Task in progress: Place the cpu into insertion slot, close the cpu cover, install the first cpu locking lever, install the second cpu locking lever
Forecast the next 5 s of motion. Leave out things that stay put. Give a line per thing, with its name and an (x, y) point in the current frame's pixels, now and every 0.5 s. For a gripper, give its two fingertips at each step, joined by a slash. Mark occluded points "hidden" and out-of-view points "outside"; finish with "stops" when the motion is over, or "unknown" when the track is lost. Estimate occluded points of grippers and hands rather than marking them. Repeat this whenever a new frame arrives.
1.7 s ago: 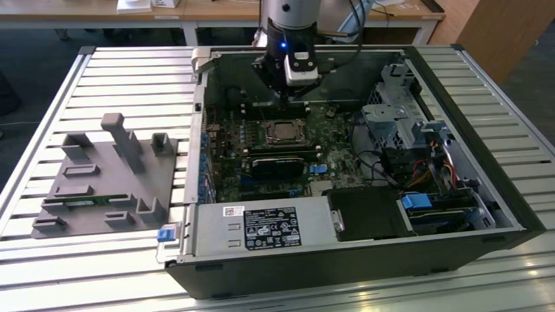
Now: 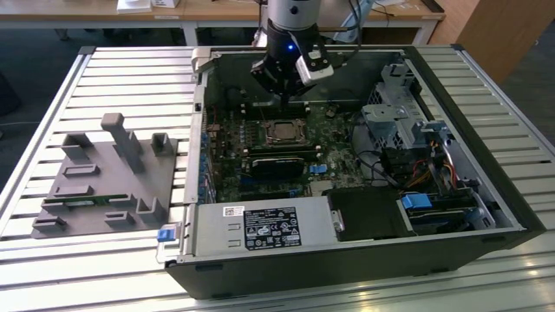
gripper: (284, 107)/(283, 107) (284, 107)/(283, 107) (284, 107)/(283, 108) (283, 108)/(282, 108) (277, 108)/(276, 108) (270, 108)/(269, 108) (265, 109)/(264, 109) (262, 109)/(261, 109) (259, 109)/(258, 109) (256, 108)/(255, 108) (254, 108)/(252, 108)

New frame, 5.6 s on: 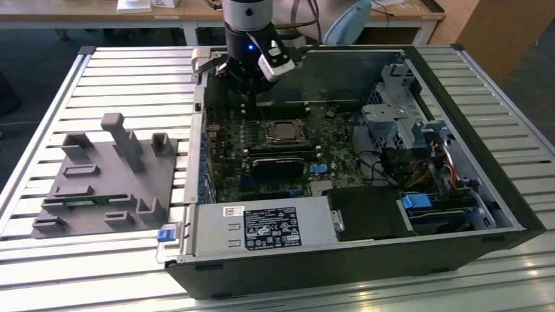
metal cpu locking lever: (262, 111) (262, 111) (264, 111) (267, 110) (271, 111) (274, 112) (277, 113) stops
gripper: (253, 105)/(252, 105) (253, 104)/(252, 104) (257, 104)/(256, 104) (264, 103)/(263, 103) (273, 103)/(272, 103) (278, 103)/(277, 103) (278, 103)/(277, 103) (278, 106)/(277, 106) stops

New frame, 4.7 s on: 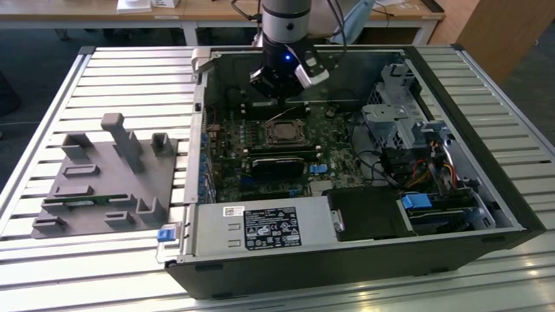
gripper: (280, 108)/(279, 109) (281, 109)/(280, 109) (282, 109)/(281, 109) (284, 109)/(283, 109) (286, 109)/(285, 109) (287, 110)/(286, 110) (288, 111)/(287, 111) (289, 112)/(289, 112) stops

